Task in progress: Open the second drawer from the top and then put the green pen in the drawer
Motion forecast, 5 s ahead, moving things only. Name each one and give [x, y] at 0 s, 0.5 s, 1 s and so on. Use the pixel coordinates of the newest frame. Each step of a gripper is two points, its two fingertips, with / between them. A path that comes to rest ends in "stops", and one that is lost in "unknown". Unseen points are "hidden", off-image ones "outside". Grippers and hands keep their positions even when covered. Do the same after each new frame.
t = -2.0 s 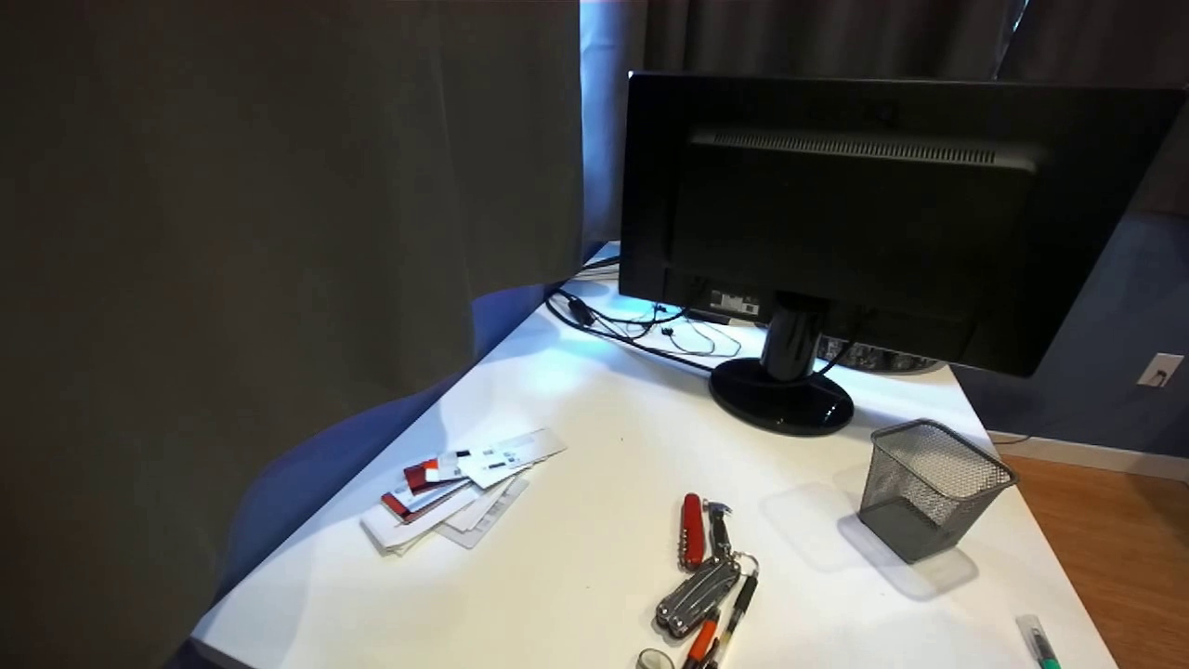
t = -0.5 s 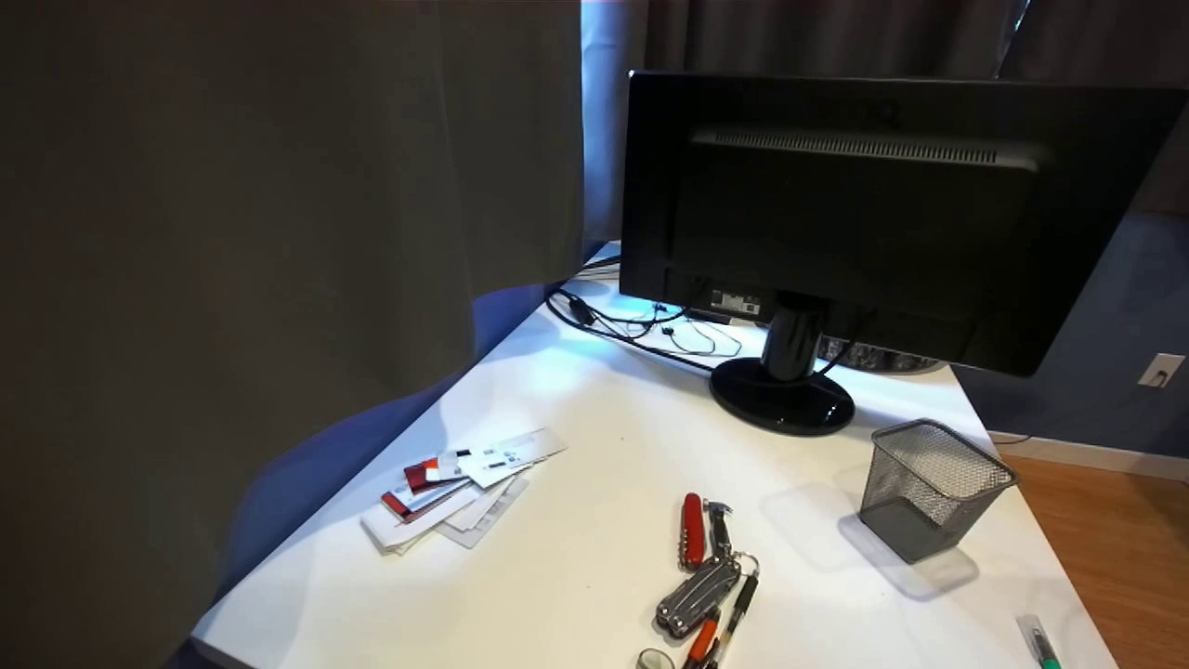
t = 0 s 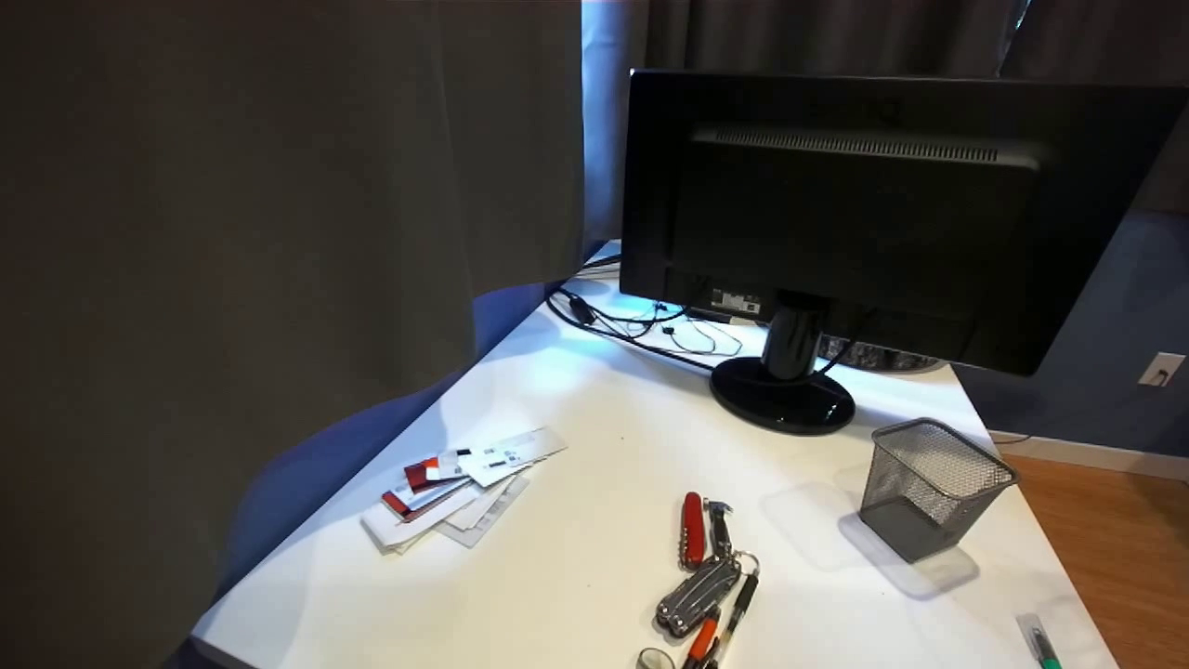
black robot gripper: outside outside outside outside outside outside outside outside outside [1120, 628]/[1180, 667] [1090, 617]/[1151, 655]

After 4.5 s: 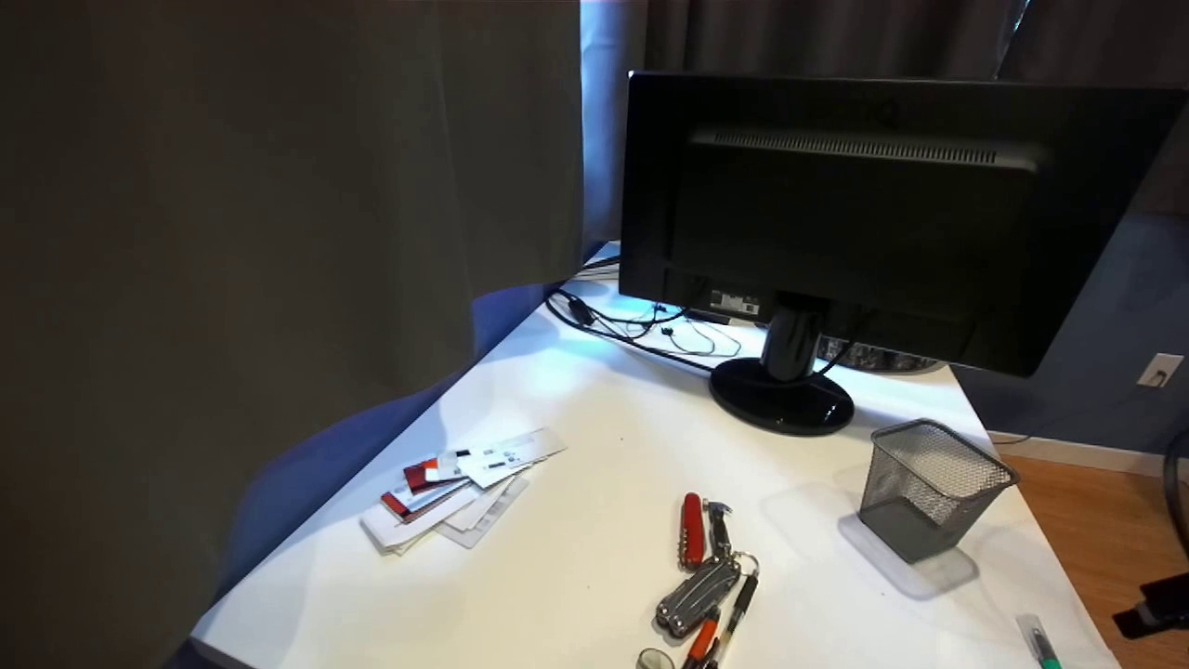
green pen: [1040, 649] [1040, 649] [1040, 649] [1040, 649] [1040, 649] [1042, 648] [1054, 643] [1095, 635] [1146, 643] [1163, 660] hidden
black robot gripper: [1120, 628]/[1180, 667] [1087, 617]/[1149, 654] [1062, 628]/[1123, 662] [1053, 648]/[1116, 667] [1046, 659]/[1087, 667] [1042, 664]/[1059, 667] [1052, 650]/[1067, 660] [1092, 634]/[1106, 645] [1144, 639]/[1157, 650] outside outside

